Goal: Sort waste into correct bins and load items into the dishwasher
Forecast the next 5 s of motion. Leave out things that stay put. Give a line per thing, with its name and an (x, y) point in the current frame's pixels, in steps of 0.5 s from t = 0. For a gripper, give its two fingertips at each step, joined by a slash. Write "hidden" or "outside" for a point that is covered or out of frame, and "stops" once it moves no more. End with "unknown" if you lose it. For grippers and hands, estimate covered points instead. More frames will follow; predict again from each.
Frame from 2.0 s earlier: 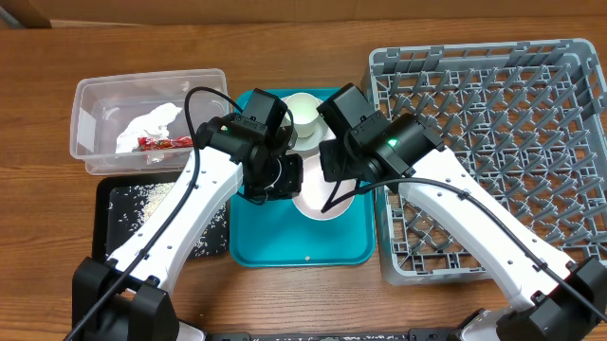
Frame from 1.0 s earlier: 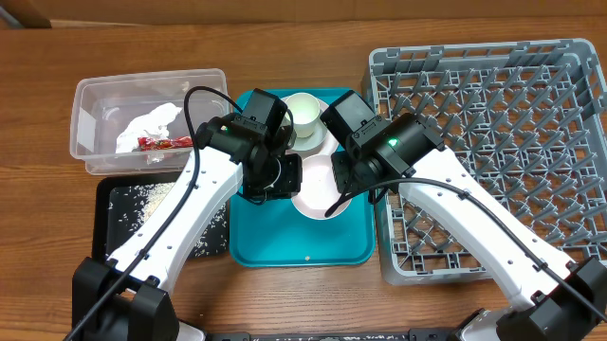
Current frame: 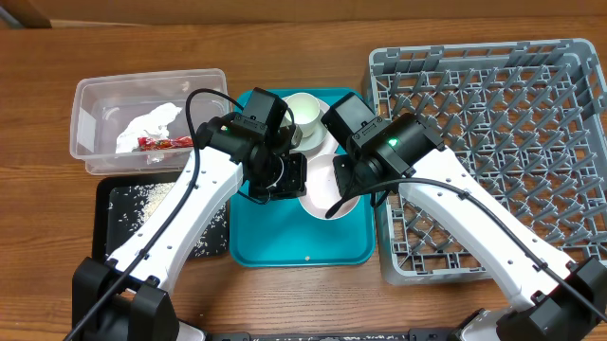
pink bowl: (329, 187) (329, 187) (332, 179) (345, 154) (425, 79) (537, 48) (595, 66) (583, 77) (573, 84) stops
robot's left gripper: (304, 192)/(304, 192) (304, 192)/(304, 192) (296, 193)/(314, 191) (290, 159)/(308, 155) (272, 150)/(313, 142) (242, 144)/(289, 139) stops
robot's right gripper: (360, 177)/(366, 177) (364, 176)/(364, 176) (362, 176)/(362, 176) (377, 157)/(377, 157) (453, 86)/(454, 86) (575, 61)/(575, 61) outside (589, 96)/(589, 97) (584, 101)/(584, 101) (578, 81)/(578, 81) (579, 71)/(580, 70)

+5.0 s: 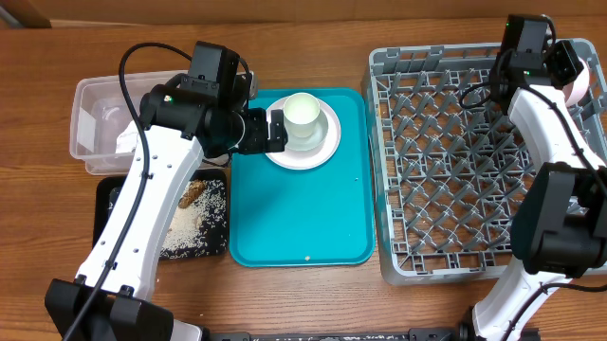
pink bowl: (569, 83) (566, 88) (558, 93) (539, 105) (531, 113) (524, 121) (517, 127) stops
white cup: (302, 115) (302, 115) (302, 115) (302, 115) (302, 115) (302, 115) (302, 115) (302, 115) (302, 115) (301, 117) (316, 90)
robot's left gripper: (238, 144)/(285, 138) (238, 144)/(285, 138) (238, 144)/(285, 138) (238, 144)/(285, 138) (238, 144)/(285, 138) (238, 144)/(285, 138) (240, 135)/(287, 130) (267, 108)/(287, 102) (278, 118)/(295, 111) (288, 122)/(288, 122) (297, 94)/(297, 93)
robot's right gripper: (579, 71)/(580, 70) (573, 77)/(573, 76) (554, 80)/(561, 77) (512, 83)/(534, 70) (483, 91)/(512, 77) (433, 118)/(465, 113) (412, 119)/(444, 124) (430, 95)/(473, 105) (430, 104)/(473, 113) (430, 108)/(473, 117) (423, 100)/(469, 110)

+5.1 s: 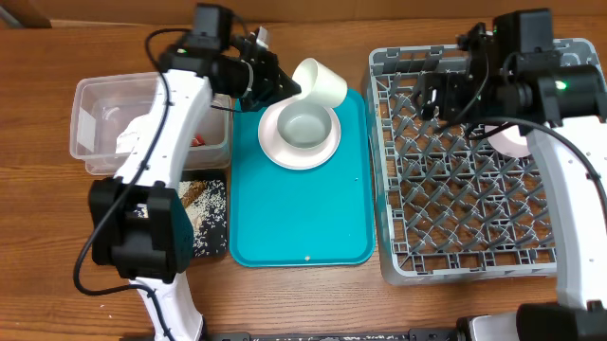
white cup: (320, 83) (347, 88) (369, 103) (374, 106) (369, 102) (367, 100) (367, 99) (367, 99) (374, 100) (373, 93) (371, 90)
robot's left gripper: (300, 89)/(300, 89) (336, 95)/(336, 95) (358, 108)/(358, 108) (358, 108)/(358, 108) (357, 107)/(357, 107) (356, 107)/(356, 107) (357, 108)/(357, 108) (358, 108)/(358, 108) (363, 102)/(363, 102) stops
robot's right gripper: (408, 100)/(456, 106) (371, 118)/(401, 104) (375, 118)/(408, 103) (373, 133)/(399, 122) (374, 129)/(391, 121) (373, 127)/(390, 120) (373, 123)/(389, 120) (371, 123)/(390, 119) (366, 120)/(388, 116) (367, 117)/(385, 114) (366, 114)/(385, 110)

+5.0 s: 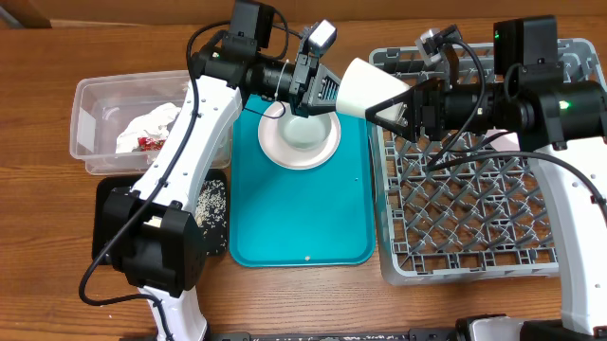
white cup: (371, 90) (372, 91) (377, 88) (395, 82) (429, 81) (428, 81) (426, 81) (425, 84) (423, 90) (420, 97) (418, 96)
robot's left gripper: (361, 101)/(362, 100) (364, 111)/(366, 107) (351, 103)/(353, 97) (331, 92)/(333, 85) (299, 117)/(316, 106) (279, 126)/(315, 107) stops
robot's right gripper: (366, 114)/(385, 110) (368, 110)/(387, 105) (373, 108)/(393, 103) (389, 103)/(415, 99) (422, 103)/(453, 104) (421, 103)/(451, 106) (419, 97)/(448, 99) (421, 99)/(450, 101) (423, 107)/(450, 110) (418, 110)/(455, 113) (417, 113)/(453, 117)

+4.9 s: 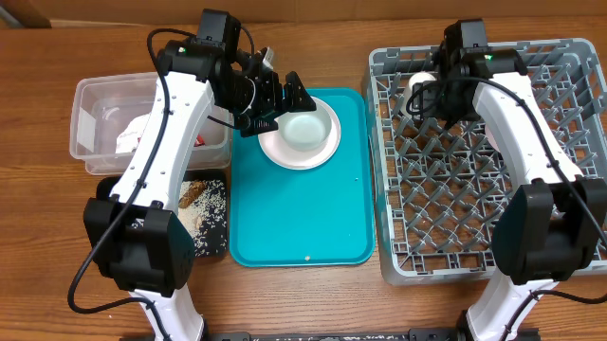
pale grey bowl: (304, 125) (304, 125) (304, 125) (304, 125) (304, 125) (304, 125) (305, 127) (315, 133) (325, 138) (332, 142) (333, 143)
robot's left gripper: (279, 126)/(315, 107) (279, 126)/(315, 107) (266, 118)/(305, 102) (261, 114)/(294, 103) (276, 123)/(291, 120) (274, 136)/(288, 134) (281, 135)/(281, 135) (282, 124)/(282, 124) (299, 139)/(299, 139) (305, 147)/(305, 147) (305, 148)/(305, 148)
robot's right gripper: (418, 110)/(454, 114) (415, 102)/(456, 108) (414, 106)/(464, 115) (414, 107)/(464, 115) (414, 107)/(464, 115) (414, 107)/(464, 115) (414, 107)/(464, 115) (394, 102)/(427, 111) (368, 123)/(384, 124) (370, 135)/(387, 136) (369, 129)/(386, 130)

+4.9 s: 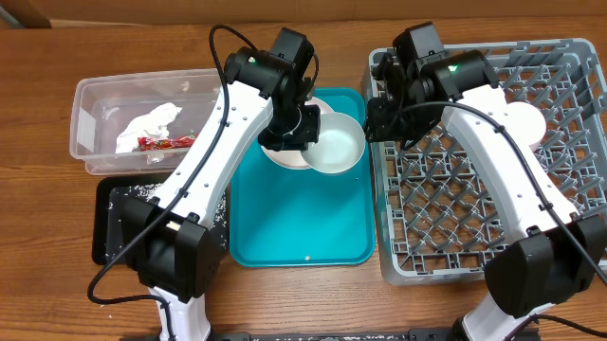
pale grey bowl: (333, 143) (332, 144) (333, 145) (335, 145) (343, 141) (433, 145) (519, 148) (584, 168) (523, 183) (501, 187) (537, 188)
robot's left gripper: (305, 147)/(305, 147) (305, 148)/(305, 148) (305, 148)/(305, 148) (306, 149)/(306, 149) (297, 150)/(324, 149) (306, 116)/(336, 115) (279, 117)/(331, 119) stops
robot's right gripper: (367, 134)/(384, 134) (365, 132)/(382, 133) (363, 147)/(375, 147) (366, 148)/(368, 148) (375, 140)/(375, 140) (486, 151)/(486, 151) (563, 148)/(564, 148) outside (566, 189)/(566, 189) (542, 179)/(542, 179) (570, 157)/(570, 157)

